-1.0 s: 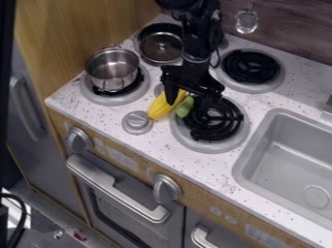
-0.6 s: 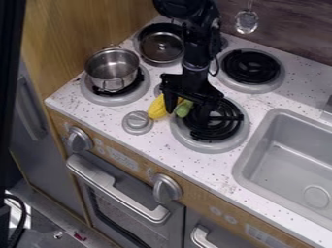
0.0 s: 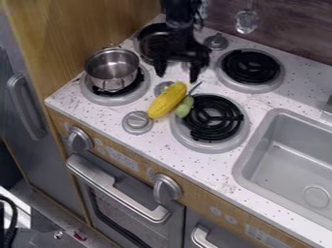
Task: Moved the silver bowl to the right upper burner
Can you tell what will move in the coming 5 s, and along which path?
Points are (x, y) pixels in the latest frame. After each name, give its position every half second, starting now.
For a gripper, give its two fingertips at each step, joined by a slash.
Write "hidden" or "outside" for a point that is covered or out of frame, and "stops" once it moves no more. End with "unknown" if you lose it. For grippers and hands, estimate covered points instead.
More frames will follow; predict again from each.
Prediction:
silver pot: (112, 70) (112, 70) (112, 70) (124, 66) (143, 61) (186, 67) (220, 74) (242, 69) (252, 61) (256, 59) (252, 61)
green-handled spatula: (188, 100) (188, 100) (188, 100) (188, 100) (188, 100) (189, 100) (192, 98) (196, 99) stops
black robot gripper: (160, 76)/(193, 82) (128, 57)/(159, 61) (124, 70)/(147, 74) (138, 74)/(152, 78) (163, 71)/(170, 74) (205, 83)/(211, 87) (238, 92)/(243, 97) (259, 88)/(263, 92) (270, 79)/(274, 83) (268, 73)/(277, 79) (245, 62)/(271, 78)

